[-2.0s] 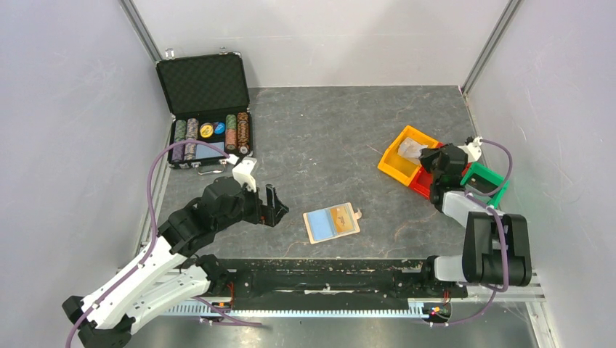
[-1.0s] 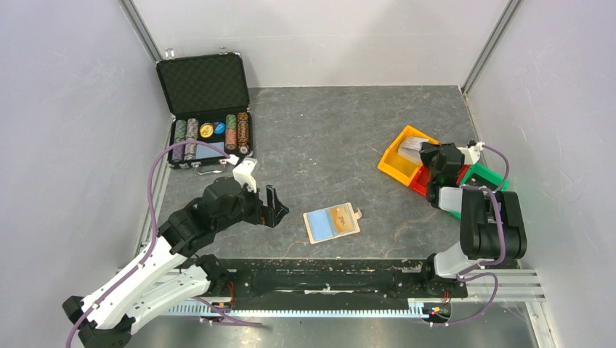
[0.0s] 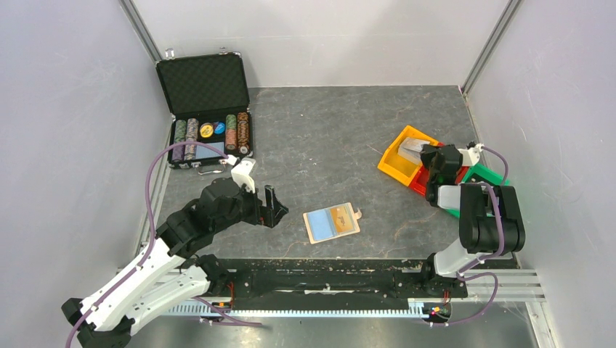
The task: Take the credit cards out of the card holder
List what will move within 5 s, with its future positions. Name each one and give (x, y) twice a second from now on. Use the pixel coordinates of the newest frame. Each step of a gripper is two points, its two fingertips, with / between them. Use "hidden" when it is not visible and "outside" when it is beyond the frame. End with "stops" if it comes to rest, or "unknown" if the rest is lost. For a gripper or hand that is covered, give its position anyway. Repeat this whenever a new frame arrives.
robot's left gripper: (263, 202)/(287, 208) (263, 202)/(287, 208) (263, 202)/(287, 208) (263, 202)/(287, 208) (269, 212)/(292, 216) (290, 217)/(310, 219) (304, 215)/(321, 215) (310, 217)/(325, 216) (317, 220)/(329, 219) (324, 221)/(334, 221) (329, 222)/(336, 222)
robot's right gripper: (428, 145)/(428, 145) (428, 141)/(430, 144) (432, 134)/(434, 138) (420, 133)/(424, 136) (358, 177)/(363, 178) (342, 211)/(348, 210) (344, 214)/(349, 212) (344, 217)/(349, 216) (344, 221)/(348, 220) stops

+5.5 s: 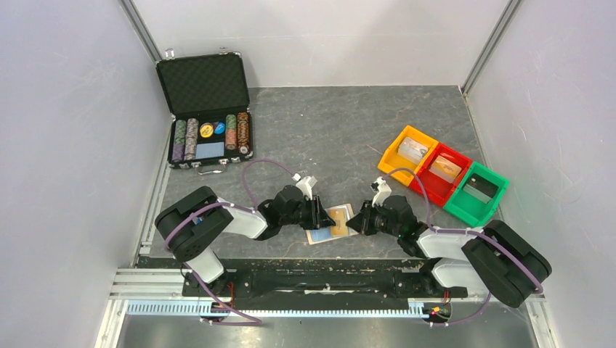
orange credit card: (338, 222) (338, 223) (338, 223) (334, 224) (327, 222) (321, 215) (320, 210) (321, 213) (323, 217) (321, 234) (321, 238)
robot's left gripper: (331, 223)/(335, 223) (333, 224)/(333, 224) (333, 225)/(333, 225) (328, 224)/(328, 224) (320, 223)/(320, 223) (314, 217)/(314, 217) (313, 212)/(313, 212) (315, 212)/(315, 212) (302, 210)/(312, 210) (306, 209)/(320, 215) (320, 226)/(321, 227)
robot's right gripper: (346, 223)/(347, 223) (347, 223)/(348, 223) (348, 222)/(349, 222) (349, 222)/(349, 222) (348, 221)/(349, 221) (338, 218)/(343, 215) (329, 220)/(333, 215) (327, 218)/(329, 215) (329, 223)/(329, 223) (327, 241)/(327, 241) (328, 243)/(328, 243)

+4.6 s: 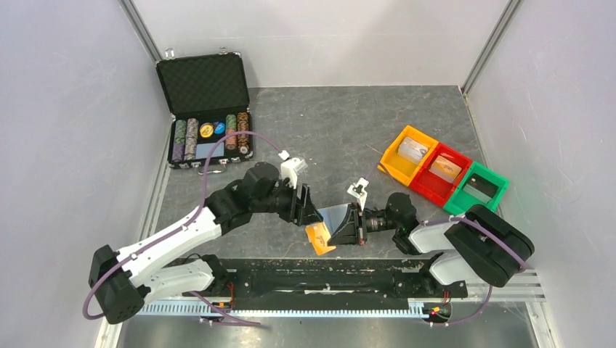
orange credit card: (321, 237) (321, 238) (321, 222) (331, 204) (330, 199) (331, 197) (340, 180) (385, 151) (431, 158) (448, 164) (449, 165)
robot's left gripper: (310, 212)/(322, 218) (321, 227)/(321, 227) (318, 212)/(318, 212) (324, 194)/(324, 194) (322, 191)/(322, 191) (321, 189)/(321, 189) (311, 196)/(324, 193) (285, 197)/(308, 199) (271, 202)/(295, 210) stops
robot's right gripper: (327, 243)/(327, 243) (328, 244)/(328, 242) (335, 219)/(338, 211) (340, 201)/(344, 197) (342, 202)/(343, 201) (342, 200)/(343, 200) (351, 184)/(351, 184) (390, 154)/(390, 154) (435, 160)/(435, 160) (457, 166)/(457, 166) (457, 166)/(457, 167)

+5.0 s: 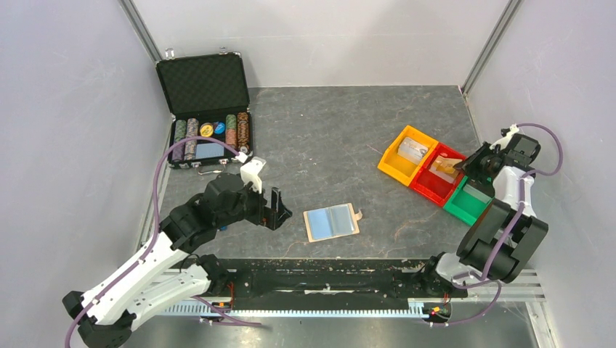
robot's left gripper: (268, 202)/(291, 212) (267, 201)/(290, 212) (266, 201)/(289, 211) (266, 201)/(289, 211) (266, 201)/(289, 211) (261, 199)/(285, 208) (266, 206)/(290, 212) (301, 215)/(304, 216) (313, 221)/(313, 221) (313, 227)/(313, 227) (315, 227)/(315, 227)
robot's right gripper: (457, 166)/(457, 166) (457, 162)/(457, 162) (457, 163)/(457, 164) (463, 161)/(464, 163) (454, 152)/(456, 154) (390, 173)/(394, 174) (359, 210)/(363, 209) (347, 217)/(352, 216) (348, 219)/(354, 217) (349, 222)/(355, 221) (349, 222)/(349, 222)

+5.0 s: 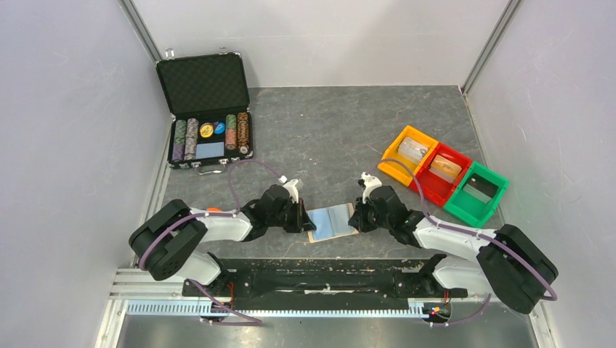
robot's right gripper: (349, 222)/(349, 222) (334, 218)/(335, 217) (331, 222)/(336, 220) (335, 221)/(343, 218) (339, 223)/(350, 219) (340, 217)/(351, 213) (337, 217)/(348, 214) (338, 220)/(349, 216) (334, 221)/(345, 218) (328, 222)/(337, 219) (339, 221)/(349, 218)

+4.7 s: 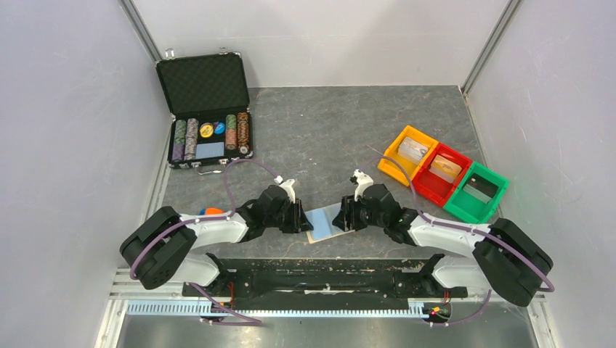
robot's left gripper: (308, 227)/(312, 227) (308, 227)/(312, 227) (308, 228)/(312, 228) (308, 228)/(312, 228) (307, 227)/(312, 228) (305, 223)/(314, 223) (308, 214)/(320, 215) (311, 214)/(320, 214) (310, 213)/(320, 213) (305, 215)/(315, 215) (303, 215)/(313, 215)
robot's right gripper: (334, 221)/(343, 218) (337, 221)/(348, 218) (333, 220)/(343, 218) (330, 218)/(336, 216) (327, 220)/(330, 219) (326, 222)/(330, 220) (325, 221)/(328, 220) (326, 221)/(330, 219) stops

